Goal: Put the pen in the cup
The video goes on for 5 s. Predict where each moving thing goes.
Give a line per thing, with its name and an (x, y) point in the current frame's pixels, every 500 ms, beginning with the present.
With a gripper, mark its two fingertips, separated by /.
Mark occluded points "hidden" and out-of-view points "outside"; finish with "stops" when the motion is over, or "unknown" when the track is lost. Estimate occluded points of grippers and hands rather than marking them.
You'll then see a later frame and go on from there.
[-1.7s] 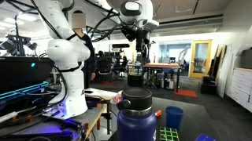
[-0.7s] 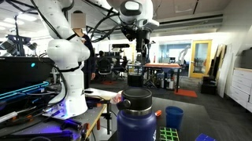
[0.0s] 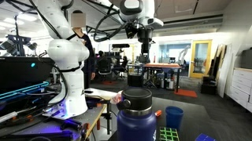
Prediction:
gripper: (146, 62)/(144, 63) (149, 65)/(142, 65) (153, 67)/(142, 66) (156, 69)/(142, 68) (155, 71)/(142, 69) (155, 71)/(142, 69) (155, 71)/(142, 69) (155, 73)/(141, 70) (154, 77)/(139, 74) (160, 79)/(146, 76) (160, 85)/(148, 82)

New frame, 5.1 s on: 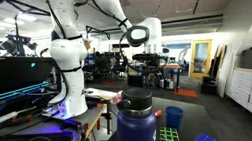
gripper: (160, 86)/(148, 83) (158, 92)/(146, 88) (157, 95)/(145, 90) (160, 98)/(147, 94) (162, 101)/(148, 97) (162, 101)/(148, 97) (163, 103)/(149, 99) (164, 106)/(150, 102) (165, 110)/(151, 105) (165, 113)/(151, 108) (165, 115)/(150, 109)

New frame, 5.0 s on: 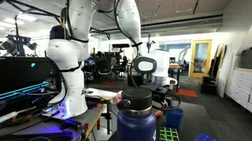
white pen with orange cap: (154, 116) (154, 116) (154, 116) (156, 115) (158, 114) (162, 109) (166, 105) (172, 99) (176, 92) (179, 87) (181, 83)
gripper: (165, 115)/(150, 109) (163, 116)/(153, 112) (161, 115)/(158, 113) (161, 114)/(158, 113) (165, 112)/(161, 111) (169, 107)/(166, 106) (173, 103)/(170, 102) (180, 96)/(177, 95) (186, 88)/(183, 88) (190, 82)/(187, 81) (191, 78)/(188, 78)

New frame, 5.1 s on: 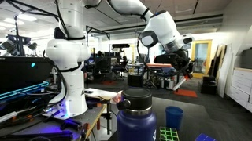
gripper: (191, 78)/(188, 77) (193, 76)/(189, 76) (196, 77)/(192, 77) (197, 79)/(193, 78) (193, 81)/(189, 80) (189, 80)/(185, 79) (187, 75)/(184, 74) (185, 74)/(182, 74) (187, 70)/(184, 70) (187, 68)/(184, 68) (185, 69)/(182, 69)

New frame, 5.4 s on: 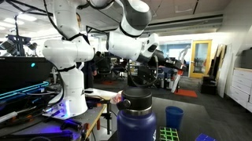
white pen with orange cap: (177, 81) (176, 83) (175, 85) (175, 87) (175, 90) (176, 94) (177, 99) (178, 108) (178, 114) stops
gripper: (184, 70)/(181, 70) (183, 72)/(180, 72) (182, 74)/(179, 74) (182, 77)/(179, 76) (182, 80)/(179, 79) (182, 83)/(179, 82) (182, 90)/(179, 88) (187, 100)/(182, 97) (192, 104)/(179, 97) (193, 103)/(179, 95) (193, 103)/(179, 95)

